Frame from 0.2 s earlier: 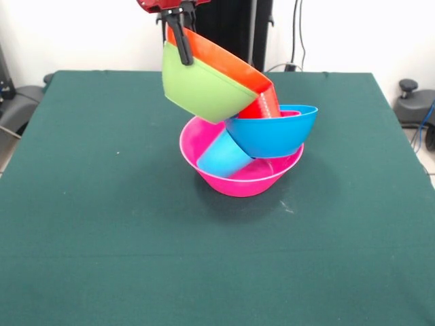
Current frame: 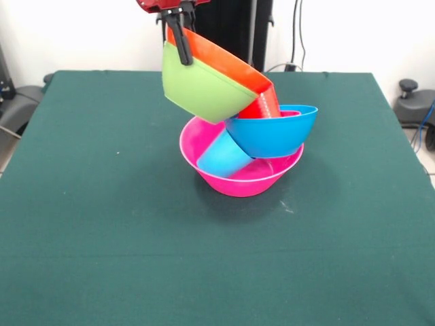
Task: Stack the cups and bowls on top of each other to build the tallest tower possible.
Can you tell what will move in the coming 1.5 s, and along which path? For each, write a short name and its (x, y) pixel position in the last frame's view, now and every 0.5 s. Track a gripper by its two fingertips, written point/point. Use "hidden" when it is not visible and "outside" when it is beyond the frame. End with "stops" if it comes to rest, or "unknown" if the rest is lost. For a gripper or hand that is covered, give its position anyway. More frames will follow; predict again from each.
green bowl: (207, 84) (121, 156) (133, 169) (130, 146)
shallow orange bowl: (217, 65) (67, 158) (13, 183) (13, 183)
gripper: (195, 59)/(195, 59) (205, 56)/(185, 62) (206, 56)/(186, 62) (204, 28)/(186, 32)

